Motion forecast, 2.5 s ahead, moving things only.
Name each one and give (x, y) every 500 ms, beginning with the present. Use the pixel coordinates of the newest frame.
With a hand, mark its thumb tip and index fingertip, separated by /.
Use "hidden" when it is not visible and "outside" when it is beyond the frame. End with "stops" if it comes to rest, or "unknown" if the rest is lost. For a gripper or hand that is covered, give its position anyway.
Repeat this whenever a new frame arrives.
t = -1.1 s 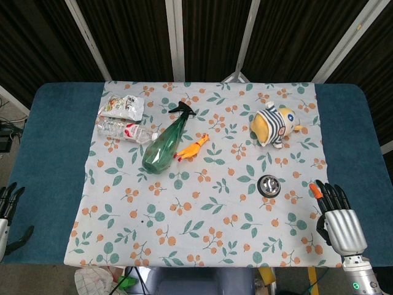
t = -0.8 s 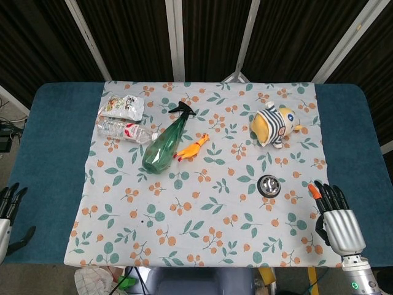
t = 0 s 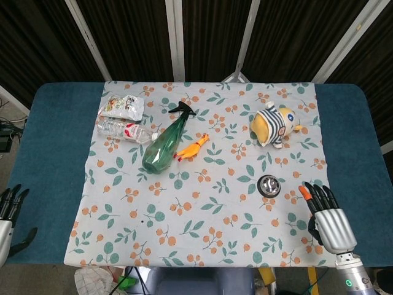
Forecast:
right robot hand: (314, 217)/(301, 187) (292, 199)/(278, 171) (271, 193)/(259, 167) (266, 186)/(255, 163) (263, 188)/(252, 165) (266, 181)/(252, 155)

